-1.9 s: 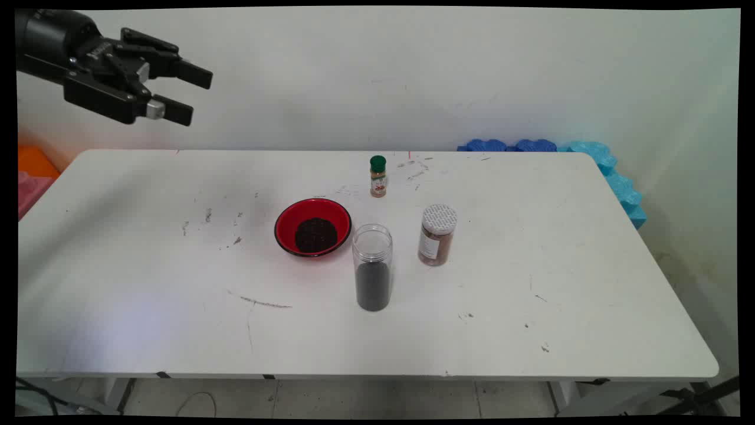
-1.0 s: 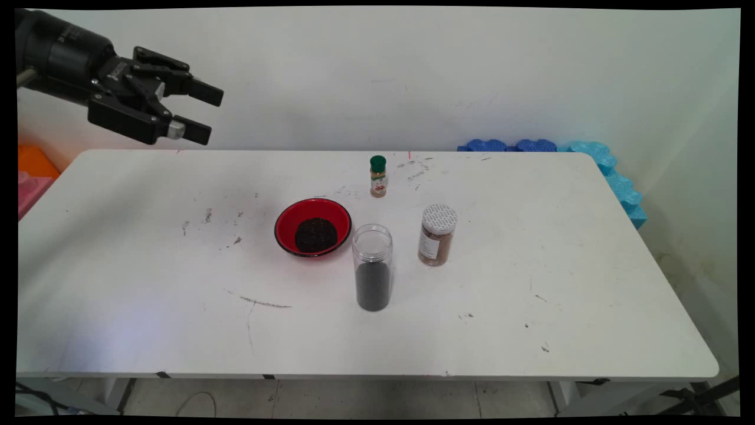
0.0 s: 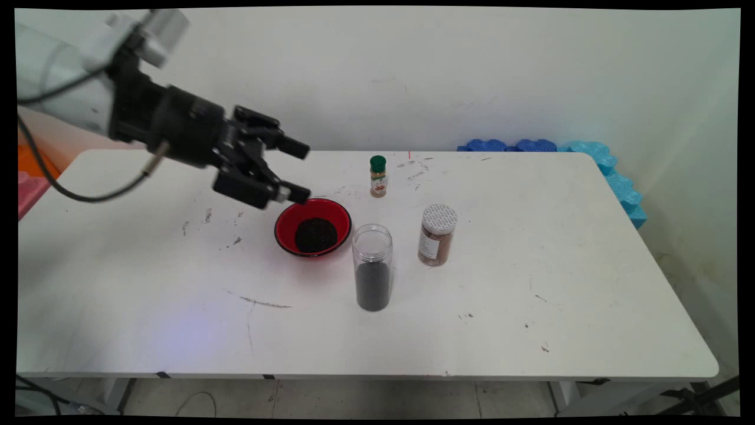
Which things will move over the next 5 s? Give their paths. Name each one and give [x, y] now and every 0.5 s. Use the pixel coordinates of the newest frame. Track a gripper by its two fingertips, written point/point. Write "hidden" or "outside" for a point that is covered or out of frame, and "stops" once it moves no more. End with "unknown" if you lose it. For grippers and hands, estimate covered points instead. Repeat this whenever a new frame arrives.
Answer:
clear jar of black grains: [373, 269] [373, 269] [373, 269] [373, 269] [373, 269] [374, 269] [375, 268] [370, 260] [361, 247] [351, 229] [342, 208]
black robot gripper: [308, 197]/[308, 152] [325, 235]/[326, 183] [336, 255]/[333, 207] [352, 268]/[347, 222] [367, 276]/[362, 230] [376, 276]/[372, 236] [385, 273]/[380, 243] [382, 265]/[377, 236] [372, 254]/[368, 222] [360, 239]/[358, 201] [348, 219]/[349, 181]

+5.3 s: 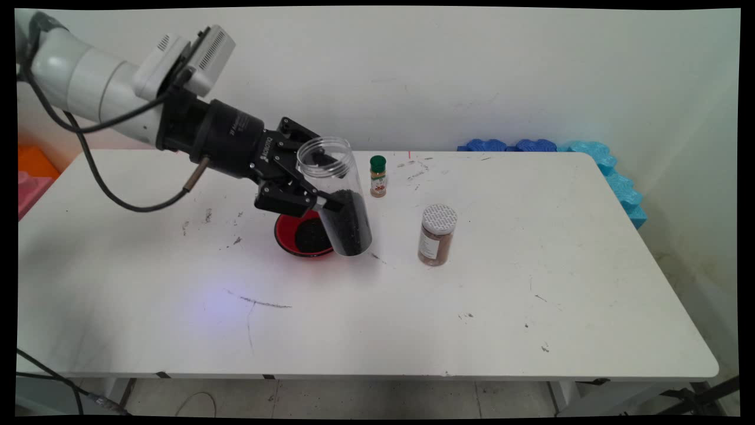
clear jar of black grains: [336, 197] [322, 190] [310, 191] [305, 196] [307, 198] [300, 206] [299, 201] [301, 197] [307, 197] [316, 195] [321, 193]
black robot gripper: [342, 207]/[346, 170] [328, 193]/[331, 163] [316, 189]/[319, 165] [312, 187]/[312, 171] [315, 181]/[311, 175] [308, 184]/[298, 189] [307, 175]/[294, 189] [308, 168]/[293, 191] [314, 165]/[297, 194] [321, 162]/[303, 197] [324, 161]/[308, 199]

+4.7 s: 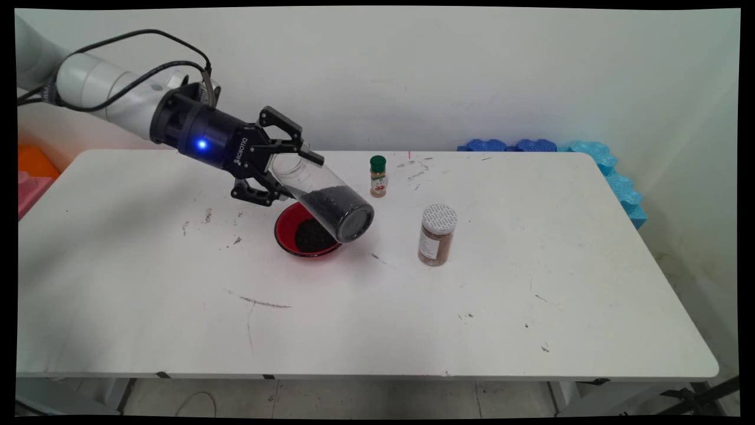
clear jar of black grains: [319, 195] [322, 192] [325, 189] [328, 187] [330, 187] [332, 186] [332, 185] [333, 184] [336, 184] stops
black robot gripper: [323, 161]/[306, 198] [325, 161]/[309, 199] [327, 161]/[312, 200] [328, 161]/[315, 201] [330, 161]/[317, 202] [331, 162]/[319, 202] [331, 162]/[319, 202] [332, 162]/[320, 202] [335, 162]/[323, 202] stops

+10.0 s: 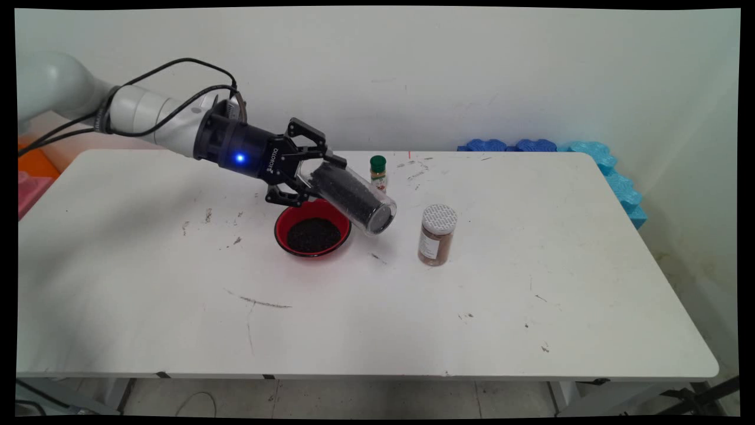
clear jar of black grains: [347, 192] [347, 199] [346, 202] [341, 204] [339, 208] [338, 211] [341, 207] [344, 203] [342, 208] [344, 222] [350, 235]
black robot gripper: [347, 164]/[330, 196] [347, 169]/[329, 195] [345, 176]/[329, 193] [344, 183]/[332, 191] [343, 193]/[337, 189] [342, 204]/[343, 187] [345, 207]/[348, 182] [349, 208]/[352, 179] [350, 216]/[352, 185] [351, 229]/[354, 199] [359, 241]/[359, 211]

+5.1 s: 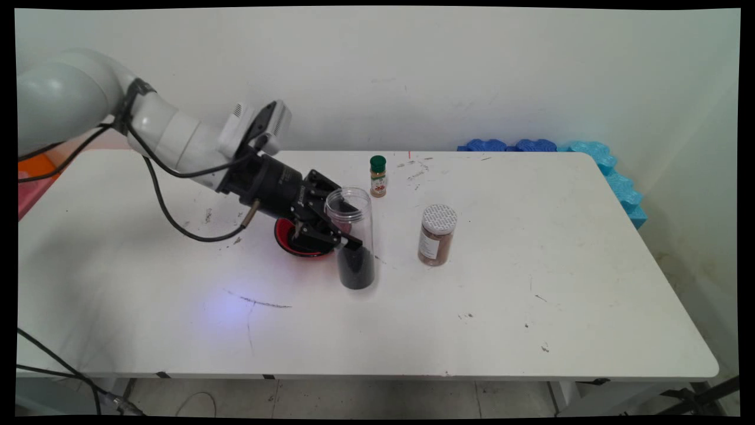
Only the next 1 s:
clear jar of black grains: [352, 238] [358, 251] [363, 256]
black robot gripper: [361, 244]/[360, 215] [368, 255]/[366, 226] [374, 261]/[370, 230]

